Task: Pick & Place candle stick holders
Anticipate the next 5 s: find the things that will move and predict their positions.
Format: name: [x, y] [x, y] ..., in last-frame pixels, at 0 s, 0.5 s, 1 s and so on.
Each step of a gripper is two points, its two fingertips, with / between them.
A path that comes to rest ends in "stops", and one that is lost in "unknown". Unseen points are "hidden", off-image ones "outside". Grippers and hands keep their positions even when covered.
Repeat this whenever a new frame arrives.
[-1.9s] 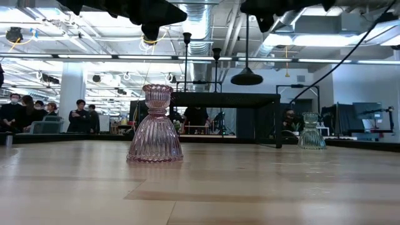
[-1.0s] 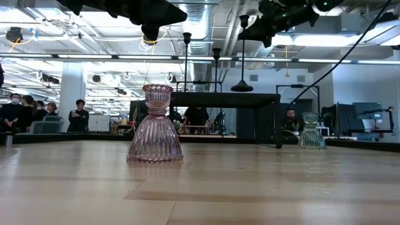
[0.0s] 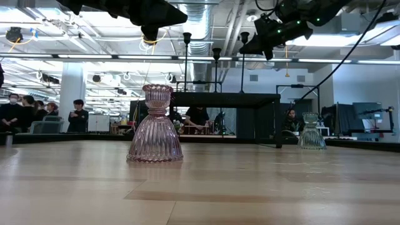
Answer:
robot's left gripper: [186, 18]/[185, 18] [186, 18]/[185, 18] [185, 18]/[185, 18] [185, 19]/[185, 18] [185, 19]/[185, 18] [185, 19]/[185, 18] [185, 19]/[185, 18] [185, 19]/[185, 19] [185, 19]/[185, 19] [185, 19]/[185, 19] [185, 30]/[185, 29]
robot's right gripper: [240, 51]/[240, 51] [240, 51]/[240, 51] [240, 53]/[240, 53] [240, 53]/[241, 53] [239, 50]/[239, 51] [238, 48]/[239, 50] [237, 47]/[239, 51] [238, 47]/[241, 54] [239, 50]/[243, 57] [251, 43]/[255, 50] [261, 49]/[261, 53]

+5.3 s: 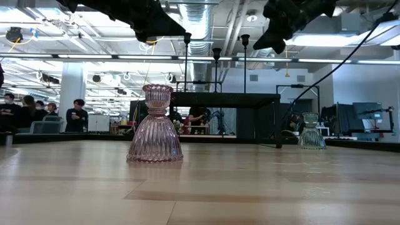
robot's left gripper: [184, 32]/[184, 32] [185, 44]/[185, 44] [187, 58]/[188, 58] [187, 57]/[188, 57] [190, 55]/[190, 55] [190, 55]/[190, 55] [190, 55]/[190, 55] [190, 55]/[190, 55] [188, 58]/[189, 58] stops
robot's right gripper: [254, 48]/[254, 48] [265, 53]/[265, 53] [279, 68]/[279, 68] [312, 83]/[312, 83] [306, 85]/[306, 85] [299, 91]/[299, 91] [305, 82]/[305, 82] [327, 98]/[327, 98] [336, 100]/[336, 100] [330, 116]/[330, 116] [326, 123]/[326, 123]

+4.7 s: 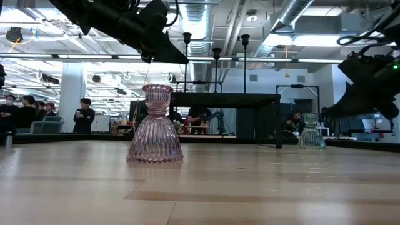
robot's left gripper: [187, 61]/[187, 61] [187, 61]/[187, 61] [187, 61]/[187, 61] [187, 62]/[187, 61] [187, 62]/[187, 61] [187, 62]/[187, 62] [187, 62]/[187, 62] [187, 62]/[187, 62] [187, 62]/[187, 62] [186, 63]/[186, 63] [180, 74]/[180, 74]
robot's right gripper: [329, 116]/[329, 116] [327, 128]/[327, 128] [317, 125]/[330, 129] [307, 121]/[323, 123] [300, 119]/[315, 121] [297, 117]/[311, 119] [297, 118]/[306, 120] [295, 124]/[308, 127] [299, 130]/[312, 132] [294, 132]/[305, 134] [295, 130]/[301, 132]

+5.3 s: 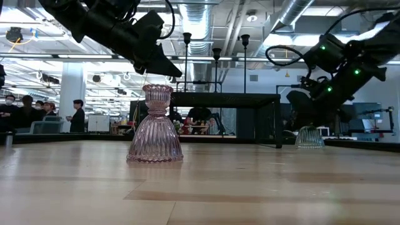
pale green glass candle holder: [309, 130] [311, 104] [298, 63] [280, 66] [262, 70] [251, 71] [250, 70] [245, 75] [242, 80] stops
robot's right gripper: [293, 129]/[300, 130] [296, 103]/[303, 103] [282, 59]/[288, 62] [253, 57]/[259, 59] [240, 65]/[245, 67] [239, 68]/[244, 70] [239, 68]/[244, 70] [231, 73]/[236, 75] [230, 79]/[235, 81] [231, 81]/[236, 83] [229, 79]/[238, 83]

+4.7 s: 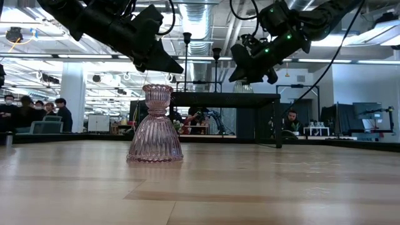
robot's left gripper: [182, 71]/[182, 70] [182, 71]/[182, 70] [182, 71]/[182, 71] [181, 71]/[181, 71] [174, 67]/[174, 67] [155, 68]/[155, 68] [133, 91]/[133, 91] [106, 108]/[106, 108] [109, 98]/[107, 98] [124, 112]/[107, 109] [158, 112]/[136, 107]
robot's right gripper: [229, 81]/[235, 84] [232, 69]/[242, 74] [253, 43]/[260, 49] [283, 53]/[285, 55] [288, 55]/[288, 55] [282, 56]/[282, 56] [277, 56]/[277, 56] [265, 68]/[265, 68] stops

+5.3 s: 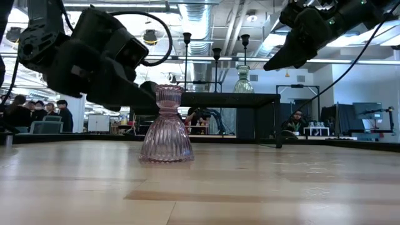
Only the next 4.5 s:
pink glass candle holder: [167, 124] [167, 124] [168, 124] [169, 124] [169, 124] [169, 124] [172, 125] [175, 124] [176, 99] [177, 69]
robot's left gripper: [174, 109]/[153, 102] [182, 101]/[158, 88] [183, 102]/[158, 89] [184, 103]/[162, 90] [190, 110]/[171, 100] [193, 116]/[174, 107] [192, 117]/[182, 109] [192, 114]/[184, 108] [191, 110]/[184, 104] [190, 69]/[188, 62]

